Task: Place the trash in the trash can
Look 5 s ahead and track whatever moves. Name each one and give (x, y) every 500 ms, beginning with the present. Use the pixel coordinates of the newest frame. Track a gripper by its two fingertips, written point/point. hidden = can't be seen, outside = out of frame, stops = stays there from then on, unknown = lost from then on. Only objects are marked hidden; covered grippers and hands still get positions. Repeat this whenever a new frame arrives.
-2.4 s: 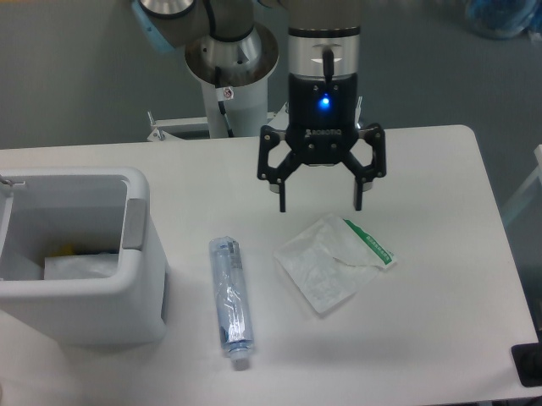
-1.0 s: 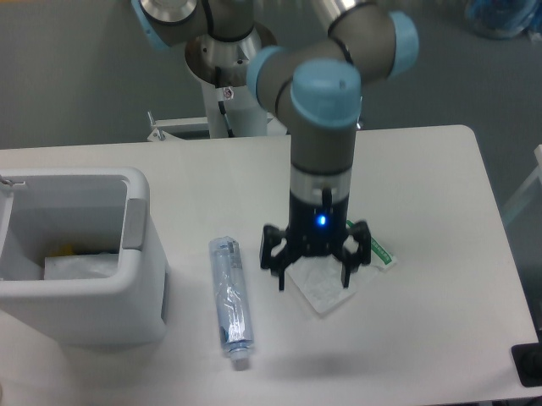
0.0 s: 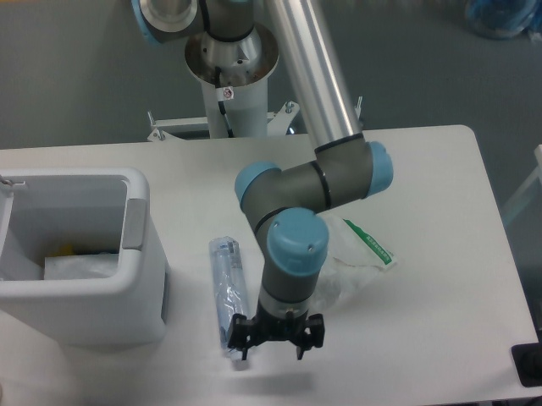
clear plastic bottle: (231, 299) (231, 299) (231, 299) (231, 299) (231, 300) (230, 300) (230, 300) (230, 300) (242, 302) (279, 298) (231, 273)
gripper: (301, 353)/(249, 353) (272, 363)/(223, 362) (265, 361)/(217, 360) (263, 361)/(216, 360) (251, 362)/(219, 361) (246, 358)/(220, 358) (245, 361)/(220, 360) (242, 360)/(224, 359) (250, 365)/(232, 365) (310, 372)/(284, 372) (289, 315)/(257, 316)

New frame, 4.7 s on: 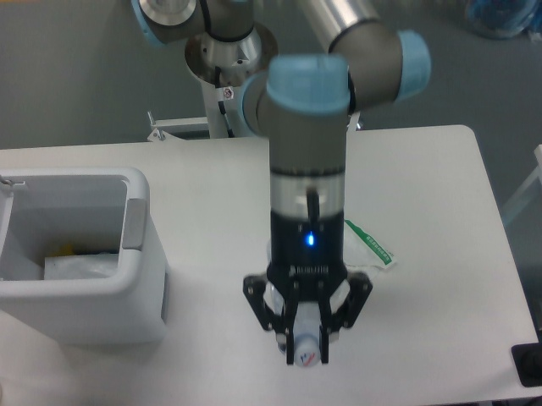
clear plastic bottle: (296, 296) (178, 255) (55, 232) (41, 232) (39, 220) (41, 215) (53, 222) (65, 228) stops
white trash can: (80, 255) (80, 255) (80, 255) (80, 255) (82, 249) (87, 241) stops
gripper: (326, 355)/(298, 356) (236, 283)/(201, 282) (44, 275)/(6, 267) (11, 285)/outside (17, 247)/outside (20, 257)/outside (40, 277)/(0, 267) (46, 256)/outside (246, 242)/(170, 239) (356, 236)/(300, 241) (397, 219)/(351, 231)

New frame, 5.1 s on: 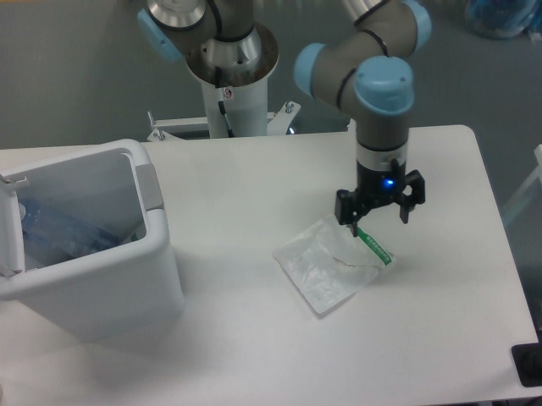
gripper: (405, 219)/(359, 232) (411, 235)/(371, 247) (405, 249)/(367, 262) (401, 252)/(363, 265) (398, 254)/(360, 267) (396, 255)/(358, 268) (396, 254)/(359, 267) (396, 254)/(358, 267) (393, 256)/(355, 268) stops

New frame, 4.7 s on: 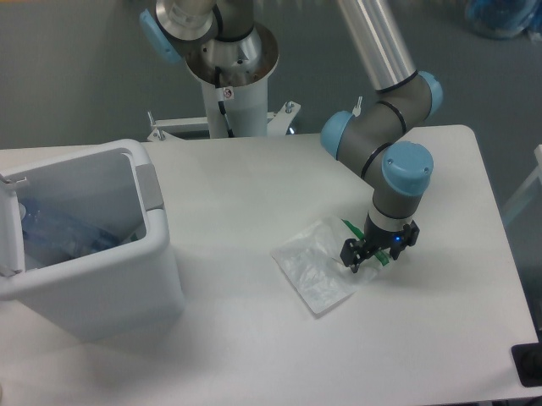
white plastic bag with green strip: (328, 263) (325, 263) (321, 263) (319, 262) (318, 261) (318, 263) (327, 264) (371, 270) (341, 254) (226, 220) (111, 193)
gripper: (393, 256)/(356, 268) (389, 258)/(358, 269) (386, 259)/(361, 267) (381, 261)/(363, 267) (377, 261)/(364, 266) (372, 260)/(364, 263) (371, 257)/(370, 258) (410, 243)/(409, 244) (379, 196)/(377, 196) (249, 138)/(249, 138) (125, 124)/(125, 124)

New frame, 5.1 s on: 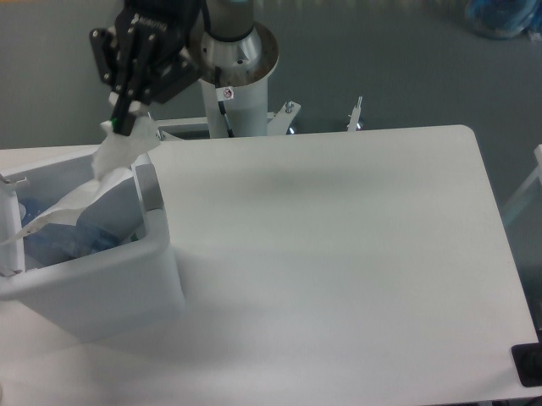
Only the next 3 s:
white plastic bag with green strip: (86, 188) (79, 203) (71, 218) (69, 223) (68, 225) (66, 226) (91, 235)
gripper: (109, 133)/(109, 133) (91, 157)/(91, 157) (80, 176)/(80, 176) (76, 187)/(76, 187) (63, 207)/(63, 206) (64, 210)/(47, 195) (149, 206)/(96, 183)

